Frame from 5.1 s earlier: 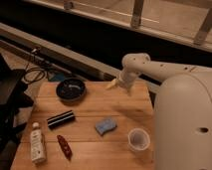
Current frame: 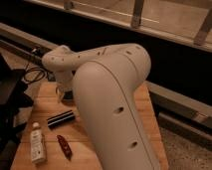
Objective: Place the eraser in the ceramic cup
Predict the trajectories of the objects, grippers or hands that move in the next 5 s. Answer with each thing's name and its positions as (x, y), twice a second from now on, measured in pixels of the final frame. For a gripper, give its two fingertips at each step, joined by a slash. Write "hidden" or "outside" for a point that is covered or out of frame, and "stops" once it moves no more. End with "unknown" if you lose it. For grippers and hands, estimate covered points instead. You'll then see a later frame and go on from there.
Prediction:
robot's right gripper: (62, 103)/(84, 96) (61, 105)/(83, 97) (63, 105)/(85, 106) (63, 106)/(84, 110) (59, 109)/(81, 111) (58, 112)/(79, 114) (57, 114)/(78, 116) (56, 115)/(77, 120) (57, 118)/(77, 123) (60, 119)/(73, 122) (65, 120)/(68, 121)

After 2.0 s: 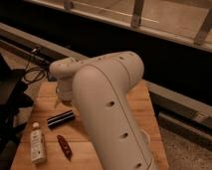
black eraser with white stripes: (61, 120) (61, 120) (61, 120) (61, 120) (61, 121) (61, 122) (61, 123) (60, 115) (59, 107) (58, 98) (57, 90)
robot's right gripper: (59, 109)/(81, 111) (58, 112)/(79, 114) (57, 114)/(78, 116) (56, 115)/(77, 120) (57, 118)/(77, 123) (60, 119)/(73, 122) (65, 120)/(68, 121) (62, 114)/(66, 115) (61, 105)/(65, 105) (62, 95)/(66, 96) (61, 88)/(66, 89)

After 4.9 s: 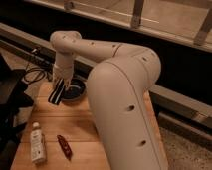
black eraser with white stripes: (58, 92) (55, 84) (65, 83) (75, 82) (86, 82) (96, 81) (106, 80) (109, 82) (111, 84) (113, 86) (115, 88)
robot's right gripper: (61, 90)/(65, 91) (59, 82)/(63, 83) (61, 79)/(65, 80) (82, 75)/(86, 75) (102, 74)/(106, 76) (107, 76)/(108, 76) (110, 77)/(111, 78) (114, 77)/(116, 78) (119, 78)/(120, 78) (124, 80)/(126, 80) (125, 84)/(126, 84)

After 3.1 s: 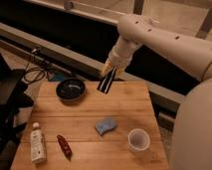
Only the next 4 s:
black eraser with white stripes: (108, 80) (110, 82) (112, 84) (114, 86) (116, 88) (118, 90) (120, 93) (122, 95) (123, 96)
robot's right gripper: (112, 77)/(113, 78) (114, 77)/(115, 78) (119, 78)/(120, 78) (125, 80)/(126, 81) (125, 85)/(127, 85) (126, 89)/(127, 89) (128, 91)/(130, 91) (128, 93)/(130, 93) (130, 96)/(132, 96)

